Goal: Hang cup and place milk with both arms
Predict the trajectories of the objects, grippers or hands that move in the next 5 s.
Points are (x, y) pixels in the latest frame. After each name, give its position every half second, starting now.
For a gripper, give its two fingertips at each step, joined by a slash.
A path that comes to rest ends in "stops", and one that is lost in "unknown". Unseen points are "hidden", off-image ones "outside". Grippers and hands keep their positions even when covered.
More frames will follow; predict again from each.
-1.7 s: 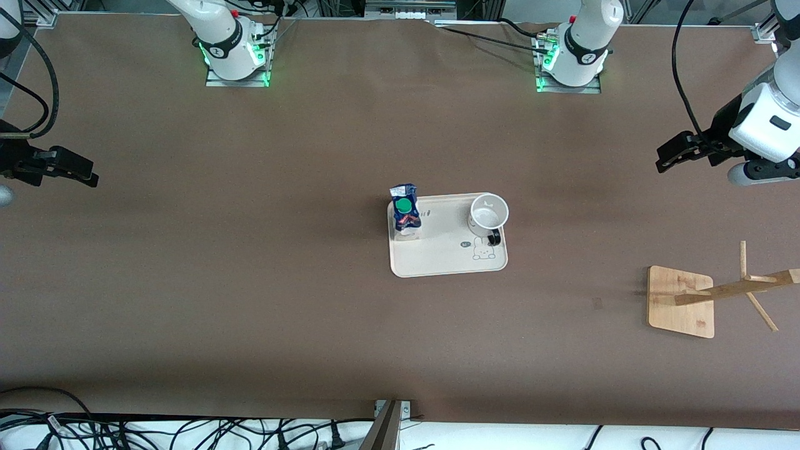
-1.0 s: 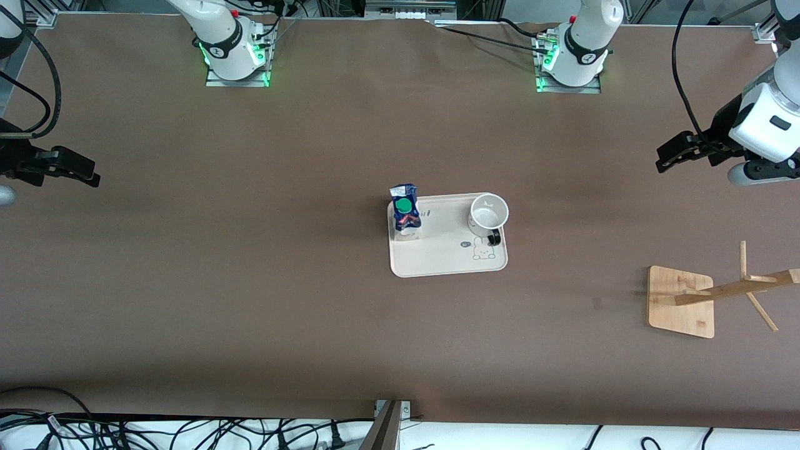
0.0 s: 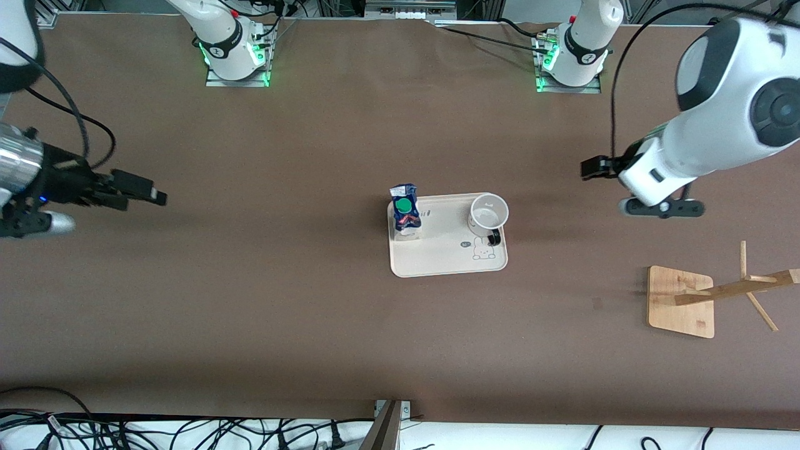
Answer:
white smiley mug: (489, 216) (489, 216) (489, 216) (489, 216) (496, 215) (543, 213) (637, 231) (673, 246) (708, 261) (731, 272) (732, 275)
robot's left gripper: (588, 175)/(631, 176) (505, 204)/(540, 201) (465, 214)/(497, 207) (460, 215)/(481, 211) (471, 214)/(473, 213) (530, 206)/(533, 206) (622, 217)/(625, 216) (686, 236)/(690, 237) (701, 252)/(705, 253) (718, 251)/(722, 251) (699, 237)/(732, 241)
robot's right gripper: (125, 204)/(162, 199) (212, 233)/(249, 230) (228, 235)/(264, 233) (235, 239)/(272, 238) (254, 241)/(290, 243) (282, 241)/(317, 246) (332, 230)/(367, 237) (372, 224)/(407, 231) (386, 221)/(420, 227) (391, 218)/(426, 222) (394, 215)/(430, 216)

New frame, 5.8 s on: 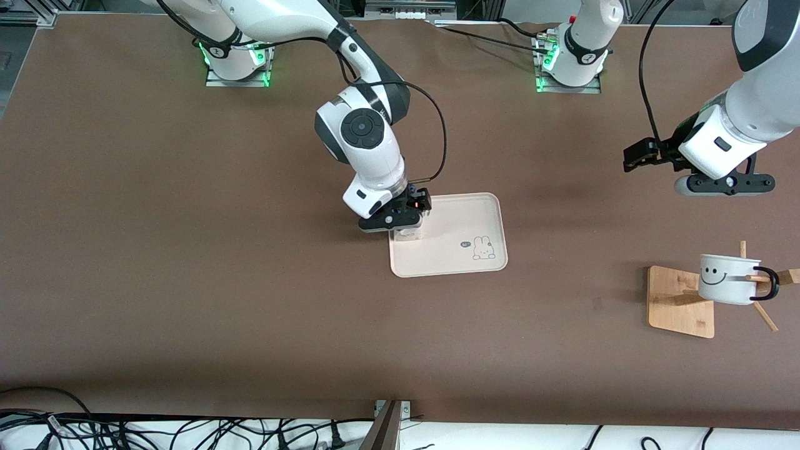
blue and white milk carton: (405, 214) (405, 218) (402, 221) (340, 209) (243, 202) (182, 209) (186, 224) (191, 237) (195, 243) stops
robot's left gripper: (627, 167)/(672, 166) (652, 163)/(699, 160) (653, 162)/(701, 160) (667, 163)/(715, 160) stops
robot's right gripper: (385, 218)/(419, 215) (398, 218)/(411, 217) (398, 219)/(411, 218) (365, 197)/(380, 197) (207, 211)/(223, 211) (143, 201)/(160, 201) (161, 221)/(177, 221) (173, 239)/(187, 239) (175, 243)/(192, 243) (163, 242)/(200, 242) (133, 223)/(174, 222)

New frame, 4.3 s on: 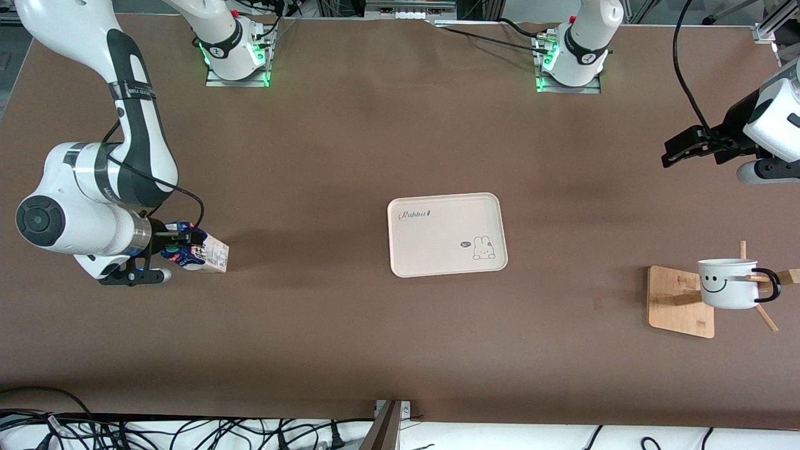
robot's right gripper: (167, 243)/(198, 242) (149, 232)/(188, 232) (89, 198)/(135, 197) (42, 179)/(93, 180) (36, 178)/(88, 179) (31, 189)/(85, 188) (32, 180)/(86, 179) (35, 174)/(89, 173) stops

